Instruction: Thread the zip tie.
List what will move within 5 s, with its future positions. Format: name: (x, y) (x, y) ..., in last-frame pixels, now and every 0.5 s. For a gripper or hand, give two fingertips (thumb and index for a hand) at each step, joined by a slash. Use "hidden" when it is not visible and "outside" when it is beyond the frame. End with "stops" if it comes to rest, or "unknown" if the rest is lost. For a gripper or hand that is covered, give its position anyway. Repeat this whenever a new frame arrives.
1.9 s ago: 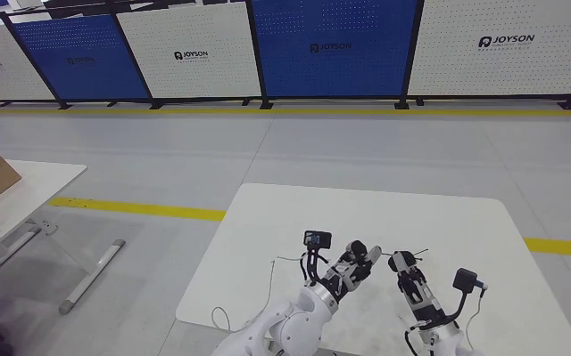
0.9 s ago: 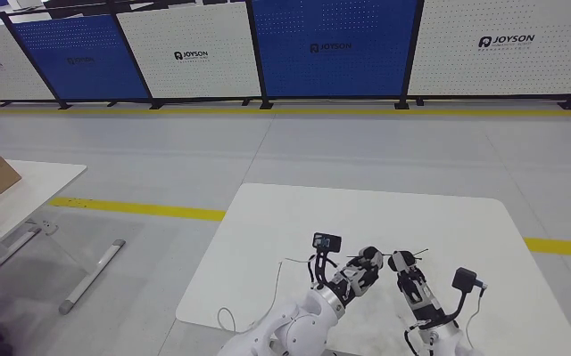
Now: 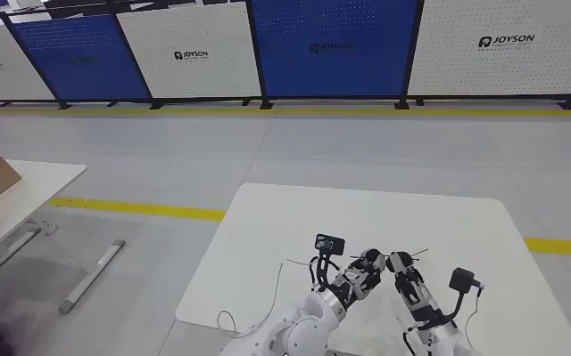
black zip tie: (385, 255) (383, 255) (384, 255) (384, 254) (385, 254) (385, 254) (385, 253) (381, 248) (377, 244) (368, 243) (367, 245)
robot's left gripper: (385, 254)/(386, 254) (381, 252)/(382, 252) (364, 248)/(393, 255) (381, 251)/(382, 251) (378, 248)/(379, 248) (359, 247)/(391, 254) (379, 253)/(380, 253) (376, 248)/(376, 249) (372, 243)/(373, 243) (362, 240)/(362, 240) (362, 242)/(362, 242)
robot's right gripper: (390, 252)/(390, 252) (390, 252)/(390, 252) (392, 252)/(393, 252) (393, 252)/(393, 252) (394, 251)/(394, 251) (394, 251)/(394, 251) (393, 251)/(393, 251) (387, 255)/(397, 253) (403, 262)/(418, 261) (404, 272)/(429, 266) (401, 280)/(432, 269)

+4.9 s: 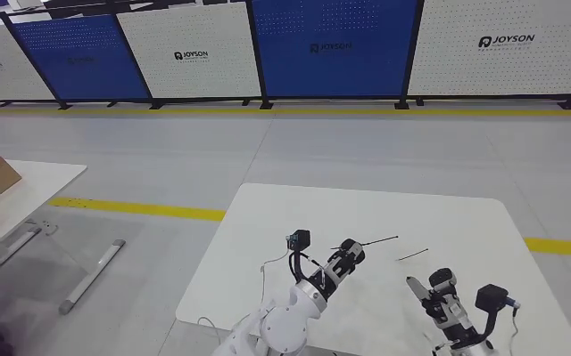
black zip tie: (365, 244) (377, 247) (379, 249) (381, 252) (383, 254) (385, 255) (385, 256) stops
robot's left gripper: (361, 242)/(361, 242) (372, 245)/(372, 245) (376, 247)/(376, 247) (379, 249)/(379, 249) (379, 251)/(379, 251) (380, 251)/(380, 251) (382, 253)/(382, 253) stops
robot's right gripper: (407, 279)/(436, 270) (382, 274)/(423, 258) (378, 271)/(417, 259) (375, 269)/(412, 258) (376, 263)/(392, 257) (376, 262)/(390, 256) (380, 260)/(389, 255) (380, 260)/(389, 256) (383, 258)/(384, 258) (376, 261)/(390, 255) (381, 258)/(386, 255)

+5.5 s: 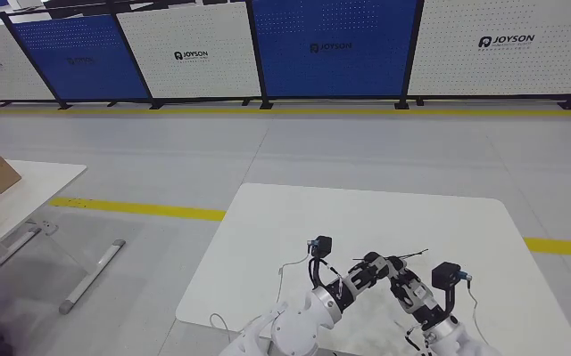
black zip tie: (388, 258) (391, 258) (392, 258) (392, 259) (391, 259) (390, 261) (393, 263) (395, 265) (390, 262) (362, 243) (350, 239)
robot's left gripper: (386, 256)/(386, 256) (387, 256)/(387, 255) (387, 257)/(388, 257) (388, 258)/(388, 258) (388, 257)/(388, 257) (388, 258)/(389, 258) (395, 258)/(396, 258) (404, 262)/(405, 262) (396, 256)/(397, 256) (364, 236)/(364, 236) (354, 233)/(354, 232)
robot's right gripper: (382, 258)/(382, 258) (382, 257)/(382, 257) (381, 259)/(387, 256) (380, 260)/(389, 256) (386, 257)/(387, 257) (384, 258)/(384, 258) (382, 260)/(382, 260) (381, 261)/(381, 260) (384, 258)/(385, 258) (444, 261)/(465, 259) (521, 268)/(529, 275)

